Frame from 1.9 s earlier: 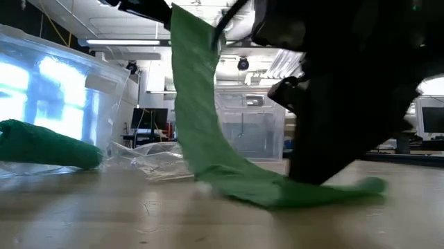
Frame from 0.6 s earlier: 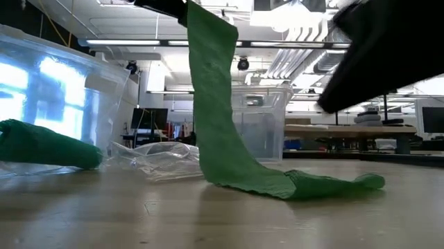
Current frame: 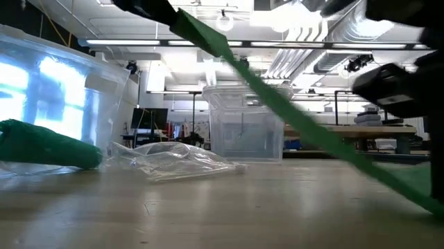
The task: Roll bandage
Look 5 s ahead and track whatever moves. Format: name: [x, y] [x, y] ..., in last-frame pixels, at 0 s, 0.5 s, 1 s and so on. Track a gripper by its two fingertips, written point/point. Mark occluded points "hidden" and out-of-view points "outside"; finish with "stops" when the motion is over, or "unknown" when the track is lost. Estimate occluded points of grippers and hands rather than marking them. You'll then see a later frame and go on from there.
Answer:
long green bandage: [312, 131] [231, 128] [236, 116] [253, 102] [267, 112] [328, 82] [376, 85] [282, 92] [169, 97] [259, 96] [208, 119]
robot's left gripper: [180, 11]/[181, 12] outside outside outside outside outside outside outside outside outside outside
robot's right gripper: outside [370, 112]/[370, 112] outside outside outside outside outside outside outside outside outside

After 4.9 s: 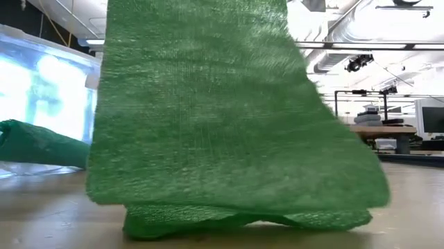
long green bandage: [215, 121] [190, 112] [157, 109] [194, 105] [357, 87] [344, 88] [286, 93] [256, 95] [260, 95] [234, 122] [221, 112]

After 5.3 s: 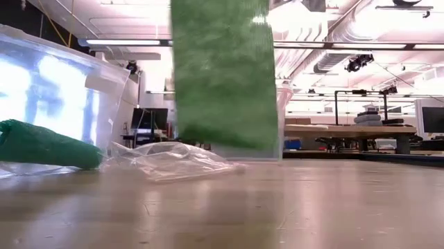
long green bandage: [225, 73] [236, 40] [293, 103] [252, 102] [229, 100] [244, 98] [255, 96] [260, 97] [265, 99] [299, 93] [336, 75]
robot's left gripper: outside outside outside outside outside outside outside outside outside [161, 113]/[168, 98] [190, 91]/[195, 80]
robot's right gripper: outside outside outside [265, 11]/[265, 8] [350, 12]/[335, 15] outside outside outside outside outside outside

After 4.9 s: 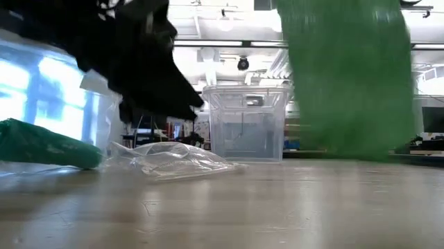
long green bandage: [350, 77] [277, 66] [319, 135] [361, 204] [361, 206] [350, 145] [318, 125] [305, 121] [266, 45] [239, 25] [256, 33]
green bandage roll: [43, 146] [43, 146] [48, 146] [52, 145] [66, 158] stops
clear plastic bin: [247, 122] [247, 122] [247, 122] [247, 122] [247, 122] [247, 122] [247, 122] [247, 122] [247, 122] [247, 122] [269, 121]
clear plastic bin with label: [50, 104] [50, 104] [62, 103] [75, 102] hidden hidden hidden hidden hidden hidden hidden
robot's left gripper: [194, 107]/[200, 97] [179, 50]/[182, 40] [179, 71]/[182, 62] [247, 115]/[253, 111] [273, 176]/[279, 174] [258, 72]/[258, 72] outside outside [219, 15]/[219, 15] [213, 57]/[213, 57] [242, 103]/[242, 103]
robot's right gripper: outside outside outside outside outside outside [357, 172]/[357, 172] [367, 148]/[366, 148] outside outside outside

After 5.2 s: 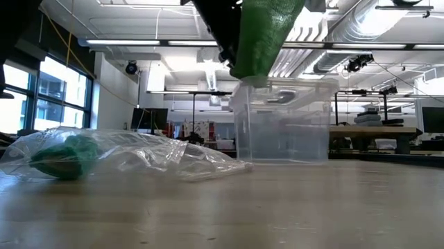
long green bandage: [265, 33] [272, 37] [279, 40] [277, 40] [334, 54] [371, 118] [388, 160] [371, 124] [392, 184] [400, 208] [363, 115]
clear plastic bin: [283, 120] [283, 120] [282, 120] [292, 123] stops
robot's left gripper: [253, 86]/[253, 86] [249, 29]/[249, 29] [270, 80]/[270, 80] [270, 82]/[270, 82] [294, 102]/[294, 101] [275, 92]/[280, 85] outside outside outside outside outside

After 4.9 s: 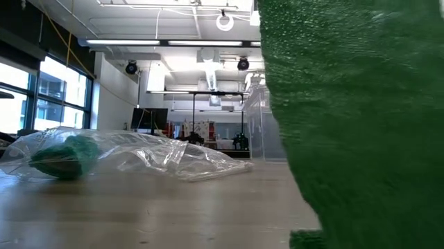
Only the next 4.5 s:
long green bandage: [364, 114] [360, 120] [357, 126] [342, 130] [308, 127] [274, 124] [267, 131] [277, 124] [277, 132] [260, 138]

